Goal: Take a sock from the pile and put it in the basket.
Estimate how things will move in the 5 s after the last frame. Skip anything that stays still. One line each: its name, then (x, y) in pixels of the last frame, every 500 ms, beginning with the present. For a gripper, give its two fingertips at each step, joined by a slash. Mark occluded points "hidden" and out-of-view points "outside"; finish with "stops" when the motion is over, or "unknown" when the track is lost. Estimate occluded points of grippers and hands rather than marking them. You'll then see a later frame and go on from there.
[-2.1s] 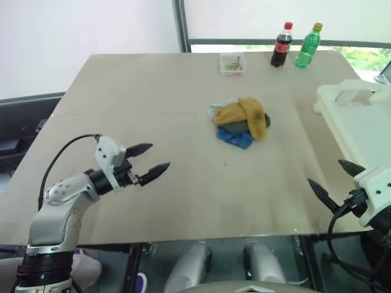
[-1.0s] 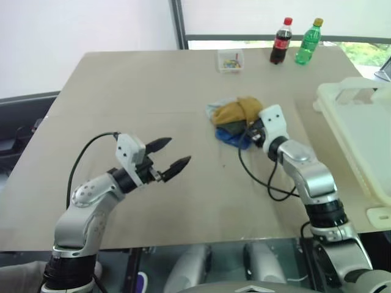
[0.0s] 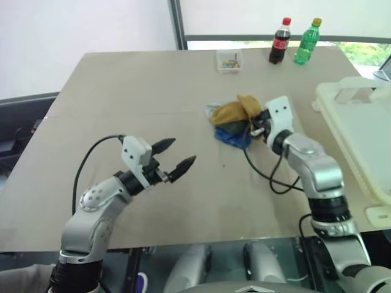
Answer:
mustard yellow sock: (254, 113) (233, 147) (215, 173) (214, 176) (214, 176) (213, 176) (211, 176) (209, 177) (208, 177) (217, 175) (252, 168)
left gripper: (176, 139)/(196, 156) (182, 141)/(200, 159) (183, 148)/(198, 167) (181, 152)/(196, 172) (181, 149)/(195, 169) (173, 144)/(189, 161) (164, 140)/(182, 153) (162, 146)/(182, 160) (154, 161)/(177, 176) (166, 160)/(186, 179) (195, 160)/(207, 181)
right gripper: (250, 121)/(254, 118) (234, 160)/(237, 157) (220, 178)/(225, 170) (226, 170)/(234, 154) (223, 175)/(230, 157) (205, 182)/(210, 162) (198, 170)/(205, 152) (202, 156)/(211, 141) (197, 157)/(204, 145) (215, 154)/(218, 151) (269, 159)/(271, 156)

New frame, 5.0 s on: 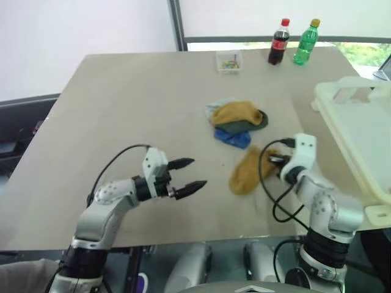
mustard yellow sock: (252, 168) (257, 167) (254, 170) (245, 176) (236, 176) (234, 175) (233, 178) (230, 181) (230, 183) (230, 185) (230, 189)
left gripper: (195, 160)/(207, 181) (216, 169)/(224, 183) (239, 178)/(241, 183) (224, 173)/(225, 175) (215, 172)/(216, 175) (210, 173)/(211, 175) (208, 176)/(210, 181) (202, 179)/(211, 191) (204, 179)/(210, 187) (205, 179)/(208, 184) (208, 175)/(213, 188)
right gripper: (269, 159)/(271, 156) (273, 157)/(275, 154) (269, 156)/(271, 154) (263, 175)/(265, 171) (250, 172)/(253, 170) (253, 169)/(267, 158) (254, 170)/(263, 163) (249, 175)/(253, 172) (251, 179)/(255, 177) (254, 184)/(258, 182) (253, 186)/(263, 180)

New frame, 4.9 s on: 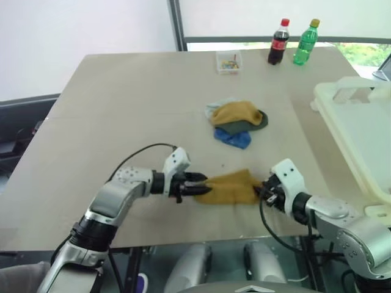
mustard yellow sock: (236, 113) (236, 113) (236, 113) (235, 113) (234, 112) (233, 118) (225, 146) (222, 160) (222, 161) (222, 157) (226, 180)
left gripper: (208, 178)/(212, 189) (208, 162)/(218, 181) (207, 146)/(219, 163) (196, 141)/(211, 156) (188, 140)/(205, 154) (185, 141)/(202, 155) (186, 144)/(202, 158) (186, 152)/(201, 166) (190, 155)/(204, 168) (195, 160)/(201, 165) (197, 182)/(200, 186)
right gripper: (253, 187)/(262, 182) (251, 182)/(267, 170) (247, 160)/(264, 147) (245, 139)/(257, 129) (246, 125)/(253, 118) (238, 127)/(241, 123) (232, 161)/(236, 154) (232, 176)/(236, 160) (236, 164)/(243, 151) (240, 154)/(244, 149) (246, 181)/(250, 177)

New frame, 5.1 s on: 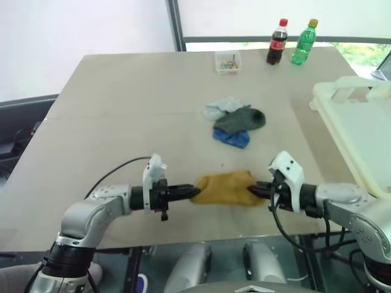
mustard yellow sock: (231, 191) (231, 191) (232, 190) (231, 189) (231, 189) (233, 189) (234, 189) (234, 189) (234, 189) (234, 188) (238, 187)
mustard yellow sock: (227, 186) (229, 187) (230, 186) (230, 185) (230, 185) (232, 185) (233, 186) (233, 186) (233, 186) (234, 185) (237, 184)
left gripper: (197, 187)/(200, 191) (199, 187)/(202, 191) (199, 181)/(203, 186) (197, 178)/(201, 183) (197, 175)/(202, 183) (198, 171)/(206, 185) (199, 170)/(208, 186) (196, 175)/(206, 192) (197, 184)/(206, 201) (205, 186)/(214, 203) (218, 182)/(227, 198)
right gripper: (247, 189)/(252, 184) (252, 191)/(257, 187) (254, 190)/(258, 186) (253, 190)/(257, 186) (253, 190)/(258, 185) (254, 191)/(262, 181) (255, 186)/(261, 177) (252, 181)/(254, 178) (247, 188)/(249, 185) stops

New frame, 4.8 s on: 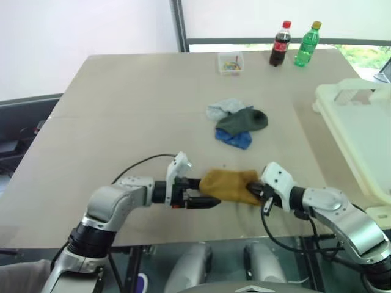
mustard yellow sock: (235, 187) (241, 186) (248, 187) (251, 188) (254, 187) (258, 183) (262, 179) (258, 178) (259, 178) (257, 179) (286, 130)
mustard yellow sock: (235, 185) (240, 184) (247, 185) (251, 187) (254, 185) (258, 182) (262, 178) (258, 177) (259, 177) (257, 178) (286, 129)
left gripper: (211, 185)/(221, 201) (227, 178)/(235, 193) (242, 180)/(249, 193) (245, 181)/(252, 193) (247, 180)/(255, 192) (258, 176)/(266, 187) (268, 172)/(277, 182) (263, 172)/(272, 182) (233, 160)/(243, 176) (218, 163)/(225, 189) (225, 153)/(236, 179)
right gripper: (246, 187)/(249, 184) (247, 187)/(249, 184) (252, 187)/(254, 183) (253, 184)/(255, 180) (254, 176)/(256, 173) (261, 169)/(264, 166) (269, 163)/(273, 160) (255, 163)/(271, 153) (255, 179)/(271, 167) (253, 181)/(260, 177) (283, 131)/(289, 128)

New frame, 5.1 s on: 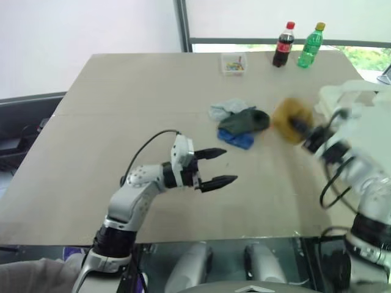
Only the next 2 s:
mustard yellow sock: (292, 120) (358, 101) (351, 107) stops
mustard yellow sock: (292, 120) (358, 101) (351, 106) stops
left gripper: (227, 151)/(238, 177) (235, 130)/(250, 153) (232, 131)/(248, 153) (219, 135)/(234, 157) (203, 141)/(218, 162)
right gripper: (290, 121)/(294, 118) (359, 100)/(364, 96) (347, 103)/(358, 98) (326, 113)/(352, 107) (294, 135)/(323, 121)

